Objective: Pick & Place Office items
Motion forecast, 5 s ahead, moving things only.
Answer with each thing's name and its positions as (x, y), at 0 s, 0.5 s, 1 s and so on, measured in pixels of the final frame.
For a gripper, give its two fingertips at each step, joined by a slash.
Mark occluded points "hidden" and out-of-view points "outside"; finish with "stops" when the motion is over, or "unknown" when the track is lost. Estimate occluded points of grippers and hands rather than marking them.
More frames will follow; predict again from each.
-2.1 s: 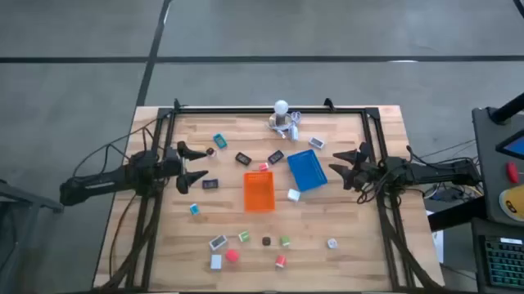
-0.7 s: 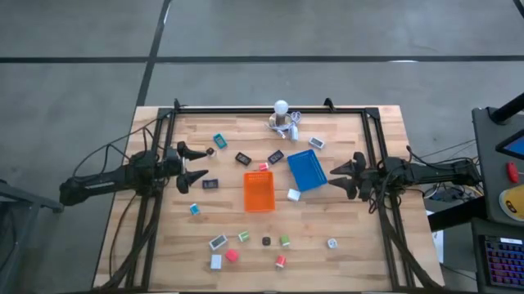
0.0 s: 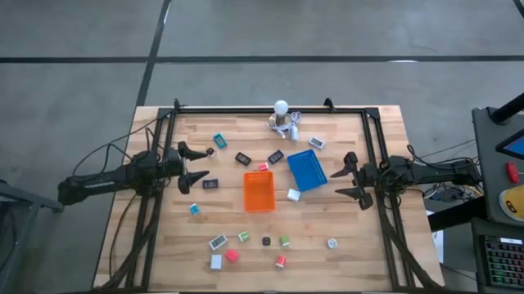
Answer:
robot's right gripper: (335, 191)/(330, 177) (327, 185)/(325, 173) (324, 212)/(320, 201) (334, 231)/(330, 219) (330, 243)/(325, 228) (337, 254)/(332, 236) (339, 254)/(333, 236) (335, 255)/(329, 238) (334, 254)/(329, 238) (333, 254)/(328, 239) (331, 250)/(328, 240)

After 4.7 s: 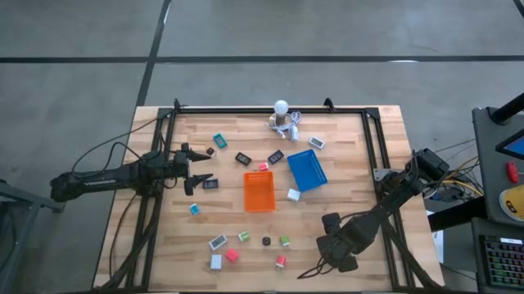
purple and white charger: hidden hidden hidden hidden (301, 243) (294, 223) (284, 207) (267, 199) (256, 194) stops
robot's right gripper: (333, 253)/(328, 239) (331, 249)/(329, 242) (331, 250)/(329, 243) (320, 248)/(318, 241) (300, 245)/(299, 238) (290, 226)/(289, 219) (284, 210)/(283, 203) (267, 200)/(266, 193) (254, 197)/(253, 190) stops

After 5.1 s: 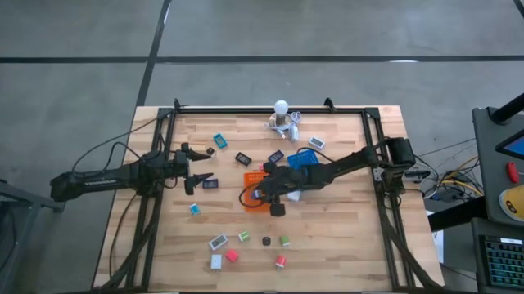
robot's left gripper: (211, 157)/(214, 174) (211, 157)/(214, 174) (211, 157)/(214, 174) (211, 158)/(214, 174) (211, 158)/(214, 174) (211, 158)/(214, 174) (211, 158)/(214, 174) (211, 158)/(214, 174) (209, 154)/(215, 168) (203, 148)/(213, 160) (201, 151)/(212, 161)
robot's right gripper: (255, 197)/(255, 191) (260, 197)/(259, 191) (259, 200)/(257, 194) (261, 202)/(259, 196) (262, 202)/(260, 196) (262, 202)/(260, 196) (263, 205)/(259, 193) (258, 203)/(254, 191) (244, 210)/(238, 195) (262, 209)/(256, 192) (296, 210)/(293, 193)

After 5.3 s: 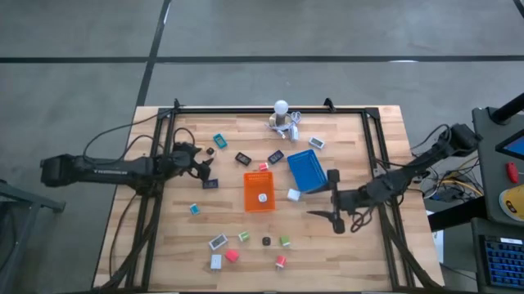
black and white charger: (210, 152) hidden hidden hidden hidden hidden hidden hidden (230, 153) (227, 154) (225, 155)
robot's left gripper: (202, 149)/(214, 158) (201, 142)/(214, 153) (205, 146)/(217, 156) (206, 149)/(219, 159) (206, 148)/(219, 158) (207, 149)/(216, 157) (209, 151)/(214, 155) (211, 151)/(215, 155) (226, 148)/(230, 153) (229, 151)/(230, 158) (228, 154)/(229, 161)

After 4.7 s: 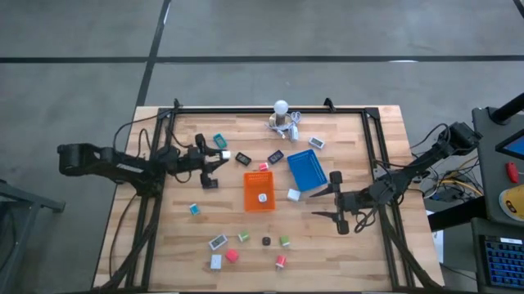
black and white charger: (225, 155) (225, 155) (231, 159) (253, 171) (257, 175) hidden hidden hidden hidden hidden hidden
robot's left gripper: (228, 153)/(229, 160) (228, 154)/(229, 161) (232, 157)/(233, 164) (258, 171)/(257, 178) (258, 174)/(258, 181) (258, 175)/(258, 182) (259, 181)/(259, 187) (256, 185)/(256, 191) (256, 185)/(256, 192) (259, 180)/(258, 195) (264, 168)/(264, 185)

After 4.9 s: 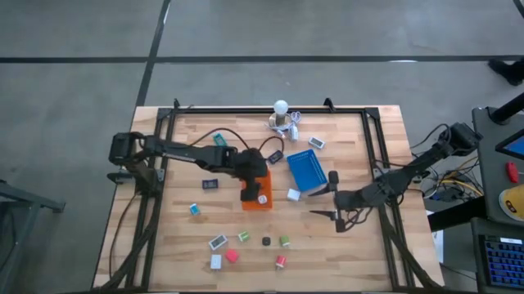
white cube charger: (294, 195) (294, 195) hidden (294, 195) (294, 195) (294, 195) (293, 195) (293, 196) (291, 206) (284, 217) (280, 216)
robot's left gripper: (263, 171)/(263, 187) (256, 164)/(256, 181) (240, 162)/(241, 179) stops
robot's right gripper: (309, 210)/(308, 196) (299, 207)/(298, 193) (291, 211)/(289, 194) (290, 203)/(290, 187) (293, 204)/(294, 189) (292, 203)/(293, 189) (290, 205)/(291, 192) (290, 206)/(290, 198) (290, 215)/(289, 207) (284, 223)/(283, 214) (276, 224)/(273, 212)

